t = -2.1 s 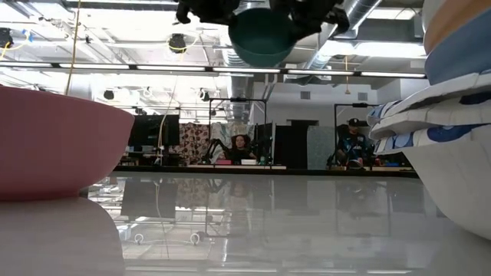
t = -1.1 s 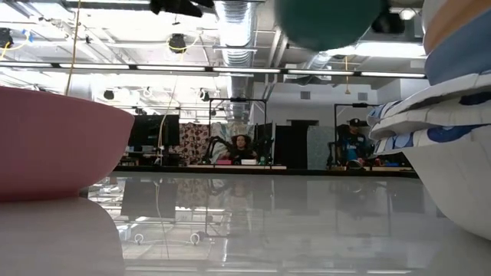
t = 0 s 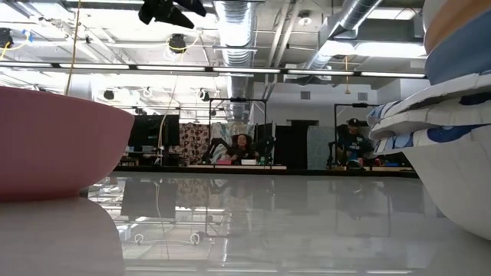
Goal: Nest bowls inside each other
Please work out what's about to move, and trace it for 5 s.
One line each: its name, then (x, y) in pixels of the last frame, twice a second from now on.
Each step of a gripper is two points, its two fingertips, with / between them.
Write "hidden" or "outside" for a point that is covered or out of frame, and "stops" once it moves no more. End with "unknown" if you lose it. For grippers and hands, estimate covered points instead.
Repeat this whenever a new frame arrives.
blue-patterned paper bowl: (459, 175) (459, 175) (459, 175) (459, 175) (459, 175) (459, 175) (459, 175) (459, 175) (445, 177) (431, 179) (426, 180)
blue-patterned paper bowl: (456, 152) (456, 152) (456, 152) (456, 152) (456, 152) (456, 152) (456, 152) (456, 152) (442, 151) (428, 149) (422, 149)
blue-patterned paper bowl: (454, 129) (454, 129) (454, 129) (454, 129) (454, 129) (454, 129) (454, 129) (454, 129) (440, 123) (425, 117) (420, 115)
blue bowl: (473, 78) (473, 78) (476, 81) (475, 80) (475, 80) (475, 80) (475, 80) (475, 80) (462, 73) (449, 66) (443, 63)
orange bowl: (470, 51) (470, 51) (473, 51) (472, 52) (472, 52) (472, 52) (472, 52) (472, 52) (457, 47) (443, 42) (437, 40)
off-white bowl: (466, 29) (466, 29) (471, 28) (469, 30) (469, 30) (469, 30) (469, 30) (469, 30) (454, 26) (439, 22) (433, 20)
robot's left gripper: (194, 27)/(205, 17) (194, 27)/(205, 17) (194, 27)/(205, 17) (193, 29)/(204, 19) (191, 32)/(202, 22) (191, 33)/(202, 23) (191, 35)/(201, 24) (189, 36)/(201, 25) stops
robot's right gripper: outside outside outside outside outside outside outside outside outside outside (422, 143)/(423, 143)

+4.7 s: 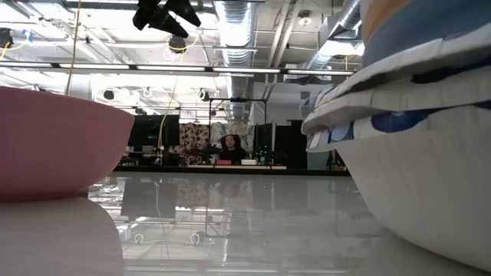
robot's left gripper: (188, 36)/(199, 27) (186, 39)/(197, 31) (185, 40)/(196, 31) (187, 40)/(197, 30) (184, 44)/(194, 34) (184, 45)/(193, 34) (175, 52)/(180, 37) (137, 74)/(128, 55) (98, 111)/(80, 95) (67, 136)/(45, 119) (54, 141)/(49, 138)
robot's right gripper: outside (372, 114)/(373, 114) outside outside outside (483, 0)/(474, 13) outside/(453, 27) (468, 12)/(441, 51) (466, 13)/(439, 51) (457, 17)/(433, 53) (448, 19)/(428, 53)

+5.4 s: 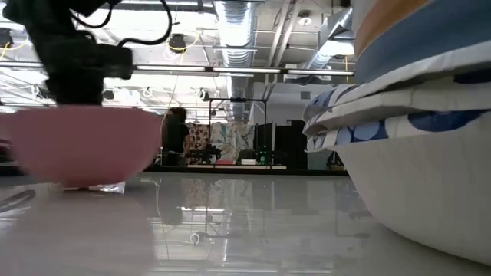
pink bowl: (81, 145) (210, 41) (212, 22) (217, 18) (223, 17) (230, 26) (236, 42) hidden hidden hidden hidden
robot's left gripper: (102, 139)/(102, 139) (187, 43)/(187, 43) (188, 16)/(188, 16) (193, 14)/(193, 14) (199, 15)/(199, 15) (204, 10)/(204, 10) (211, 12)/(220, 10) outside (185, 3)/outside (188, 15)/(198, 5) (188, 17)/(198, 6)
robot's right gripper: outside/(348, 16) (277, 1)/(291, 9) outside outside (245, 1)/(260, 5) (253, 20)/(255, 20) (256, 43)/(257, 44) (287, 39)/(288, 40) outside outside outside

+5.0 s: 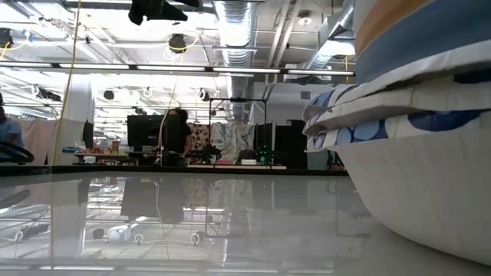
robot's left gripper: (188, 17)/(198, 6) (188, 17)/(198, 6) (189, 17)/(199, 3) (191, 16)/(200, 2) (195, 11)/outside outside outside outside outside outside (126, 16)/outside

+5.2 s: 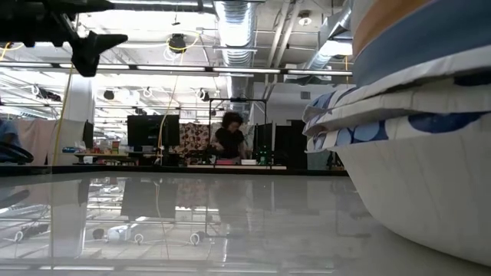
robot's left gripper: (126, 33)/(114, 4) (132, 67)/(121, 41) (132, 69)/(121, 43) (95, 54)/(50, 25) (105, 62)/(69, 34) (111, 67)/(81, 40) stops
robot's right gripper: outside/(384, 21) (392, 43)/(378, 62) (390, 62)/(377, 77) (391, 70)/(378, 84) stops

